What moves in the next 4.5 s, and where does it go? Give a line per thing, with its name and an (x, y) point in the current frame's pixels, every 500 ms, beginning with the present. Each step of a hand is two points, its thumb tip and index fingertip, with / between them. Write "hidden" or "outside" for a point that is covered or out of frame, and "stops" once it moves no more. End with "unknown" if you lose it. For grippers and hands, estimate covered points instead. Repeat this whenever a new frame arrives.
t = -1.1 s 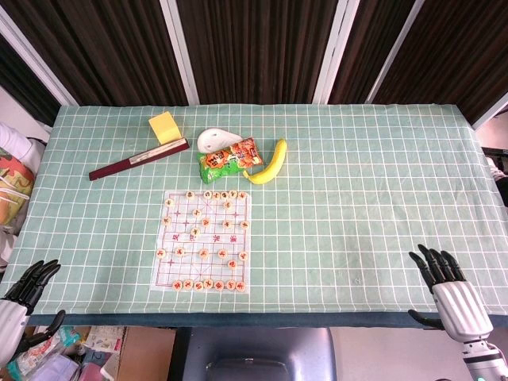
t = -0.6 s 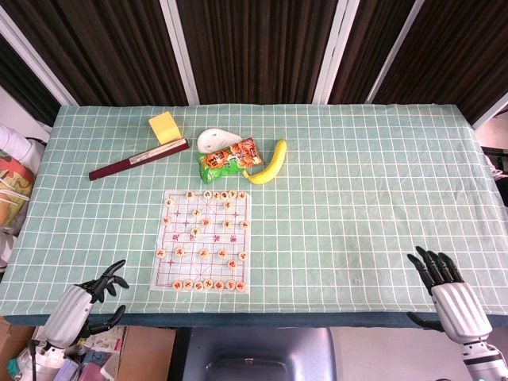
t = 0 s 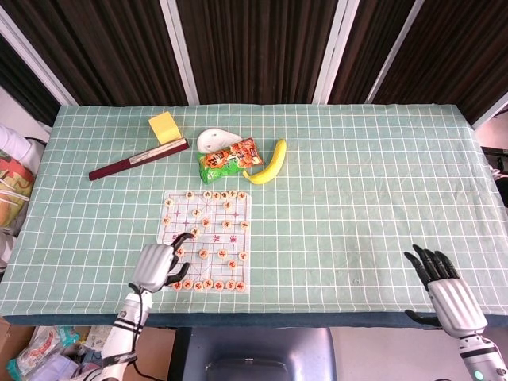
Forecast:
round wooden xiangqi piece with red character: (180, 252) hidden (180, 252) (180, 252) (180, 252) (180, 251) (178, 250) (177, 246) (176, 240) (177, 240)
left hand: (188, 264)/(193, 236) (196, 258)/(200, 239) (187, 257)/(191, 241) (185, 258)/(188, 244) (183, 258)/(187, 245) (181, 257)/(184, 244) (180, 255)/(182, 244) (179, 253)/(181, 241) (177, 247)/(179, 236) (179, 247)/(183, 227)

